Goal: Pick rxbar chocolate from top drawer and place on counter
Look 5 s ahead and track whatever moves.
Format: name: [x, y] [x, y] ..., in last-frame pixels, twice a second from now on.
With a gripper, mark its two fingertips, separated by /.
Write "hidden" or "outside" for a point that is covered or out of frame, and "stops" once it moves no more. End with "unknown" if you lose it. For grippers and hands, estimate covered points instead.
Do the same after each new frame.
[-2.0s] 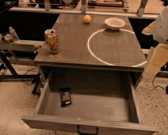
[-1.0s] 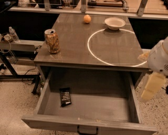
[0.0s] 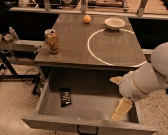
robot gripper with yellow fingers: [110, 80]/[112, 122] [97, 76]/[104, 118] [78, 72]/[92, 113] [78, 71]/[93, 113] [73, 74]/[92, 108] [65, 78]/[90, 101] [57, 81]/[87, 94] [59, 84]/[89, 92] [62, 89]/[92, 95] [63, 93]/[93, 97] [62, 94]/[92, 100]

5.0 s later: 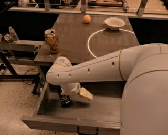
black rxbar chocolate bar: [65, 98] [65, 98] [66, 99] [77, 103] [103, 114] stops
robot gripper with yellow fingers: [62, 94]/[92, 100] [62, 95]/[86, 100] [64, 95]/[78, 99] [68, 97]/[78, 98] [74, 98]/[78, 100] [75, 98]/[78, 99] [80, 98]/[83, 99] [81, 94]/[94, 102] [82, 90]/[104, 105] [84, 88]/[111, 108] [86, 89]/[112, 111]

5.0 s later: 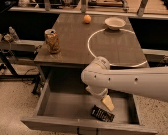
black rxbar chocolate bar: [103, 114] [103, 114] [103, 114] [101, 114] [98, 113] [96, 115] [88, 110] [87, 98] [95, 87] [94, 85] [94, 85]
robot gripper with yellow fingers: [86, 89]/[112, 111] [85, 94]/[112, 114] [85, 99]/[113, 118] [91, 104]/[110, 117] [98, 109]/[104, 113] [98, 109]/[101, 111] [90, 103]/[92, 104] [89, 92]/[92, 93] [98, 82]/[101, 84] [101, 62]/[104, 64] [98, 51]/[101, 53]

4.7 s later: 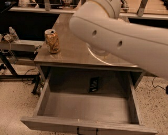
robot gripper with yellow fingers: [102, 55]/[106, 57] [96, 49]/[99, 51] [97, 54]/[100, 55] [101, 63]/[104, 65] [103, 72]/[107, 74] [104, 79]/[109, 81] [102, 80]/[109, 86] [103, 79]/[111, 92] [106, 75]/[118, 100] [110, 72]/[120, 105] [113, 72]/[116, 104]

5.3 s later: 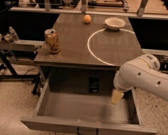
robot gripper with yellow fingers: [115, 73]/[113, 104] [115, 73]/[111, 102] [114, 73]/[109, 100] [111, 77]/[103, 101] [108, 79]/[99, 101] [105, 80]/[94, 99] [102, 80]/[90, 97] [99, 81]/[86, 97] [95, 83]/[86, 94] [92, 86]/[87, 91] [91, 87]/[87, 91]

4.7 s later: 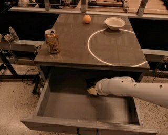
black rxbar chocolate bar: [92, 85] [92, 86] [97, 87] [104, 90] [112, 93] [123, 90] [122, 95] [115, 99] [112, 99] stops
robot gripper with yellow fingers: [91, 87]/[87, 91] [90, 88]/[87, 91] [95, 89]/[93, 92] [103, 91]/[101, 94] [110, 93]/[109, 95] [120, 89]/[119, 91] [134, 81]/[133, 83] [146, 71]/[146, 73] [148, 63]/[147, 65] [138, 69]/[137, 71] [125, 77]/[124, 79]

